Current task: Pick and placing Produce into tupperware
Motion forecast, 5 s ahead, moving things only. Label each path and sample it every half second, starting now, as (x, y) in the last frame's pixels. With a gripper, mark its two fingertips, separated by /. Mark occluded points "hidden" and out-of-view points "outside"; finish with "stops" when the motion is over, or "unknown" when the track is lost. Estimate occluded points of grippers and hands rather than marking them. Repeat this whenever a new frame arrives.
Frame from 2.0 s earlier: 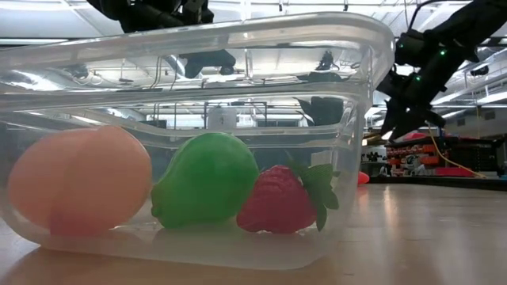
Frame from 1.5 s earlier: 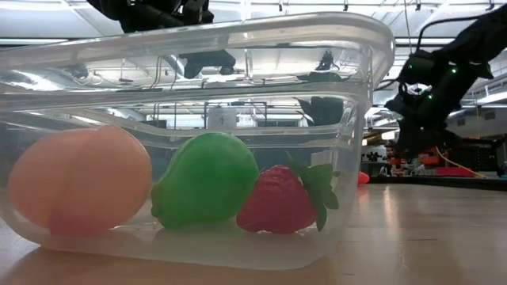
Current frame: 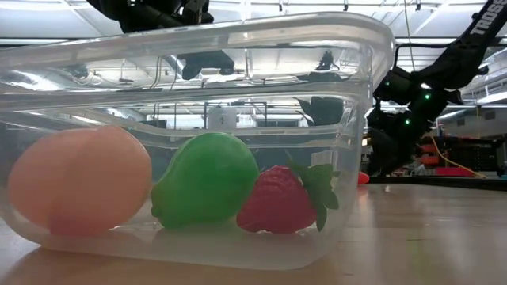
robot's right gripper: (366, 172)/(377, 174) (359, 166)/(370, 168) (358, 176)/(370, 178) (356, 175)/(367, 177) (352, 170)/(363, 173) (350, 175)/(361, 178) (353, 176)/(359, 178) (356, 177)/(359, 177) (356, 175)/(357, 175) (356, 174)/(356, 174) (360, 164)/(363, 165)

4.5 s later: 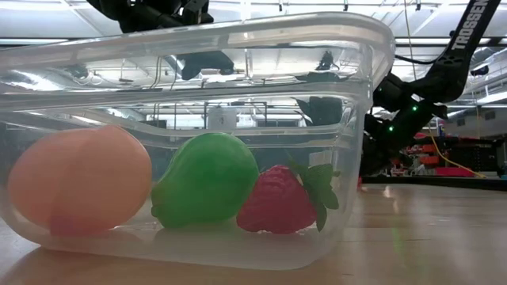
orange toy carrot: (353, 178) (354, 177) (355, 177) (356, 177) (356, 177) (356, 177) (356, 177) (356, 177) (354, 175) (353, 167) hidden
robot's right gripper: (356, 174)/(356, 174) (360, 164)/(363, 165) (356, 152)/(369, 157) (356, 137)/(366, 141) (346, 150)/(357, 155) (350, 159)/(361, 163) (348, 167)/(359, 171) (352, 179)/(363, 181) (352, 177)/(358, 179) (355, 156)/(362, 158) (357, 116)/(363, 118)

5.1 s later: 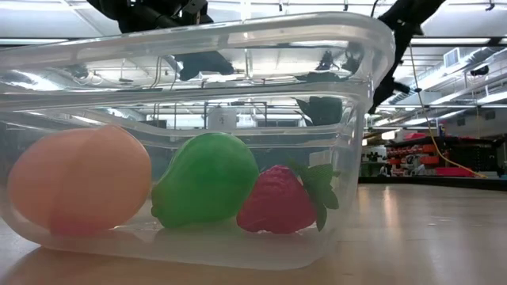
clear plastic tupperware: (182, 142) (182, 142) (182, 142) (182, 142) (182, 142) (182, 142) (182, 137) (183, 124) (183, 111) (182, 110) (179, 128)
orange toy carrot: hidden hidden hidden hidden hidden hidden hidden hidden hidden (245, 122) (236, 154)
toy peach: (81, 180) (81, 180) (81, 180) (81, 180) (81, 180) (81, 180) (85, 175) (94, 163) (104, 150) (112, 149) (118, 165)
green toy pear: (206, 182) (206, 182) (206, 182) (206, 182) (206, 182) (206, 182) (206, 178) (206, 168) (207, 159) (204, 159) (198, 173)
red toy strawberry: (287, 198) (287, 198) (287, 198) (287, 198) (287, 198) (287, 198) (284, 193) (277, 181) (270, 169) (270, 168) (281, 181)
robot's left gripper: (234, 73)/(234, 71) (236, 70)/(236, 68) (236, 68)/(236, 67) (236, 69)/(236, 67) (236, 69)/(236, 67) (237, 66)/(237, 65) (238, 62)/(238, 61) (238, 62)/(238, 61) (237, 64)/(237, 62) (236, 64)/(236, 63) (234, 66)/(234, 66)
robot's right gripper: (358, 109)/(365, 111) (346, 67)/(351, 70) (321, 6)/(324, 13) outside outside outside outside/(314, 25) (238, 47)/(247, 69) (242, 103)/(250, 121) (244, 103)/(251, 120) (232, 75)/(241, 102)

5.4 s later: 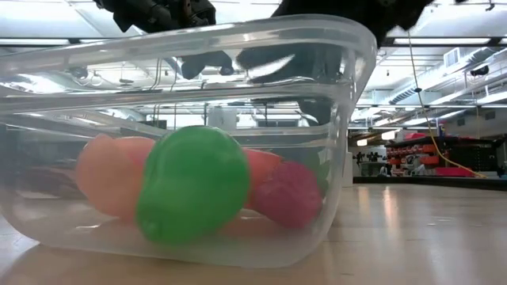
red toy strawberry: (290, 192) (284, 194) (278, 196) stops
robot's left gripper: (234, 67)/(234, 65) (234, 67)/(234, 65) (230, 72)/(230, 71) (228, 74)/(228, 73) (218, 85)/(217, 84) (214, 88)/(214, 87) (210, 91)/(210, 90) (210, 92)/(210, 90) (209, 92)/(209, 91) (209, 92)/(209, 91) (204, 96)/(203, 95)
robot's right gripper: (245, 66)/(253, 92) (325, 25)/(332, 37) (381, 72)/(390, 79) (317, 126)/(338, 132) (294, 154)/(324, 163) (265, 174)/(299, 184) (263, 172)/(297, 183) (271, 180)/(305, 188) (249, 185)/(284, 188) (258, 188)/(292, 192) (260, 190)/(292, 192)

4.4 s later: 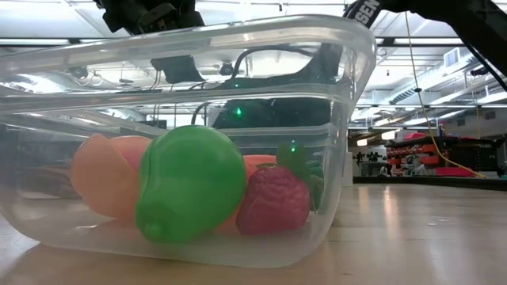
robot's left gripper: (209, 92)/(209, 91) (208, 93)/(208, 91) (192, 101)/(192, 99) (204, 84)/(204, 82) (204, 85)/(203, 83) (204, 85)/(204, 83) (204, 85)/(204, 83) (204, 85)/(204, 83) (204, 85)/(203, 83) (199, 88)/(198, 86) (199, 89)/(198, 87)
robot's right gripper: (255, 187)/(290, 191) (260, 190)/(292, 192) (261, 190)/(294, 192) (274, 190)/(308, 191) (279, 188)/(312, 190) (279, 186)/(312, 189) (280, 185)/(310, 188) (284, 185)/(307, 187) (282, 184)/(306, 187) (278, 181)/(305, 187) (282, 182)/(302, 187)

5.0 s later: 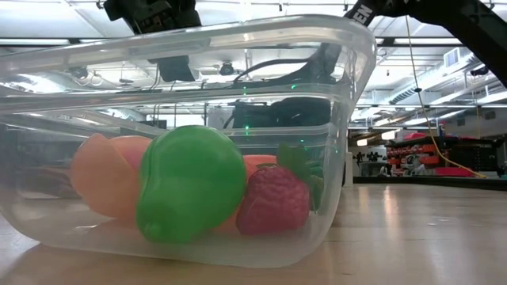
clear plastic tupperware: (176, 142) (176, 142) (176, 142) (176, 142) (173, 140) (164, 136) (158, 135) stops
orange toy carrot: (228, 182) (228, 182) (228, 182) (228, 182) (222, 182) (212, 184) stops
toy peach: (119, 177) (119, 177) (119, 177) (119, 177) (112, 177) (92, 175) (78, 173) stops
green toy pear: (190, 184) (190, 184) (190, 184) (190, 184) (183, 185) (149, 189) (116, 192) stops
red toy strawberry: (278, 196) (278, 196) (278, 196) (278, 196) (275, 197) (257, 201) (238, 203) stops
robot's left gripper: (199, 89)/(198, 87) (199, 90)/(198, 88) (198, 90)/(197, 88) (198, 90)/(197, 88) (199, 95)/(199, 93) (212, 120)/(214, 116) (240, 130)/(246, 125) (260, 139)/(268, 136) (289, 137)/(298, 133) (285, 163)/(301, 158) (278, 172)/(302, 168)
robot's right gripper: (282, 182)/(302, 187) (285, 183)/(296, 186) (283, 189)/(286, 190) (272, 191)/(288, 192) (286, 205)/(310, 201) (333, 199)/(359, 192) (397, 169)/(424, 160) (418, 99)/(435, 101) (421, 81)/(436, 86) (425, 84)/(443, 90) (423, 84)/(443, 90)

